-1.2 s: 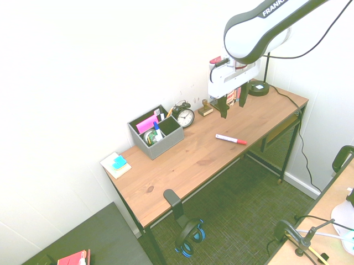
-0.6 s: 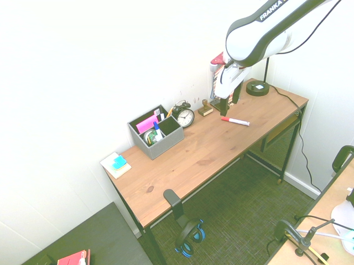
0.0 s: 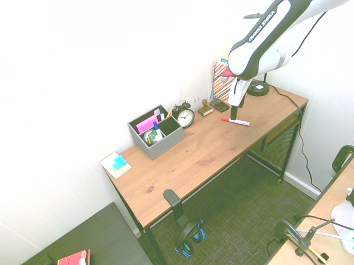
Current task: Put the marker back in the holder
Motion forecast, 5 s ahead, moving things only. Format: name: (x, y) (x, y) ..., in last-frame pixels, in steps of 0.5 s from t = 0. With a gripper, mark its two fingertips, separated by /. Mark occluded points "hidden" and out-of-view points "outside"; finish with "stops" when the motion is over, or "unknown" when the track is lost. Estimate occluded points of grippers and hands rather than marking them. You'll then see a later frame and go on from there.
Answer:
white marker with red cap: (236, 121) (236, 121) (236, 121) (236, 121) (235, 120) (233, 113) (217, 107) (192, 116) (180, 123) (176, 125) (168, 128)
robot gripper: (233, 120)/(241, 108) (237, 122)/(244, 111) (239, 124)/(245, 113) (239, 125)/(243, 118) (239, 123)/(242, 119) (238, 117)/(241, 113) (220, 109)/(224, 106) (193, 118)/(198, 115) (180, 125)/(185, 122) (174, 126)/(179, 125) (166, 127)/(172, 127)

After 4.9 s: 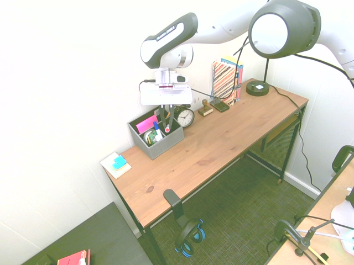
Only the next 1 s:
robot gripper: (165, 129)/(170, 129) (171, 117)/(182, 115) (177, 105)/(194, 101)

